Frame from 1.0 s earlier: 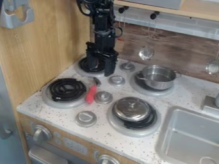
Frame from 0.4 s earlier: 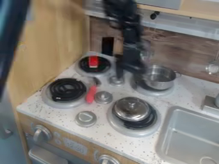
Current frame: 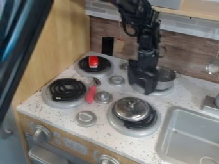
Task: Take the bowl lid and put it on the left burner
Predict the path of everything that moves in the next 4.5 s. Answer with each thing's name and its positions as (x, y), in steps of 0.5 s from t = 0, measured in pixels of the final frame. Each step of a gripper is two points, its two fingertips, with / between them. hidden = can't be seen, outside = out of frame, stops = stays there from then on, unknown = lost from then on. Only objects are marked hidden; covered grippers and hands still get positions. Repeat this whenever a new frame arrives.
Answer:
silver metal lid: (132, 109) (131, 109) (130, 109) (129, 111) (126, 114) (104, 103) (79, 91) (65, 90) (66, 89) (67, 88)
black robot gripper: (132, 84)/(148, 94) (131, 97)/(146, 108) (128, 103)/(141, 113) (127, 106)/(137, 115) (126, 112)/(131, 117) (104, 101)/(109, 106) (79, 89)/(84, 94) (64, 87)/(70, 92) (64, 83)/(73, 89) (62, 72)/(76, 79)

